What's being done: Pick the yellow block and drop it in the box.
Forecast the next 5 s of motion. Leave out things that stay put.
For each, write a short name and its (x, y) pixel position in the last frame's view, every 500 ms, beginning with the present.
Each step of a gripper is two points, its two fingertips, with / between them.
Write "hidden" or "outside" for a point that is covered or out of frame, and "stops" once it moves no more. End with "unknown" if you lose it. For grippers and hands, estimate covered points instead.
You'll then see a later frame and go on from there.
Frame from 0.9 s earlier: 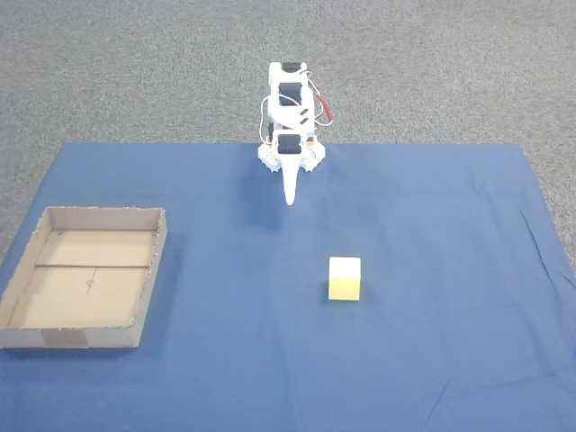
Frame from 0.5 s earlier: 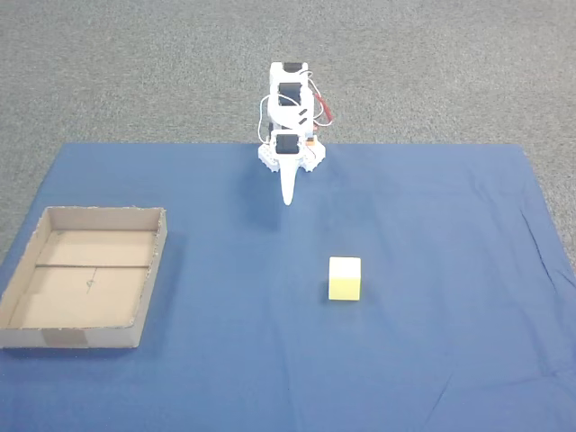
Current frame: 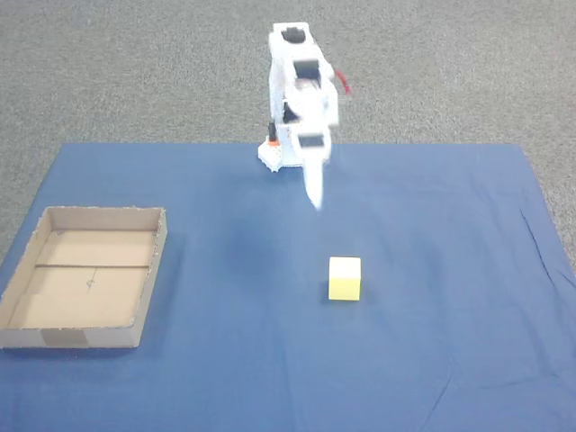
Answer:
yellow block: (345, 278) (345, 278) (335, 251) (253, 157) (103, 176) (95, 216) (87, 257) (84, 273) stops
white robot gripper: (318, 208)/(316, 200) (356, 283)/(347, 265) (333, 262)/(331, 246) (246, 159)/(251, 154) (98, 170)/(122, 168) (181, 186)/(194, 183) (264, 202)/(267, 197) (295, 207)/(295, 202) (292, 205)/(292, 201) stops

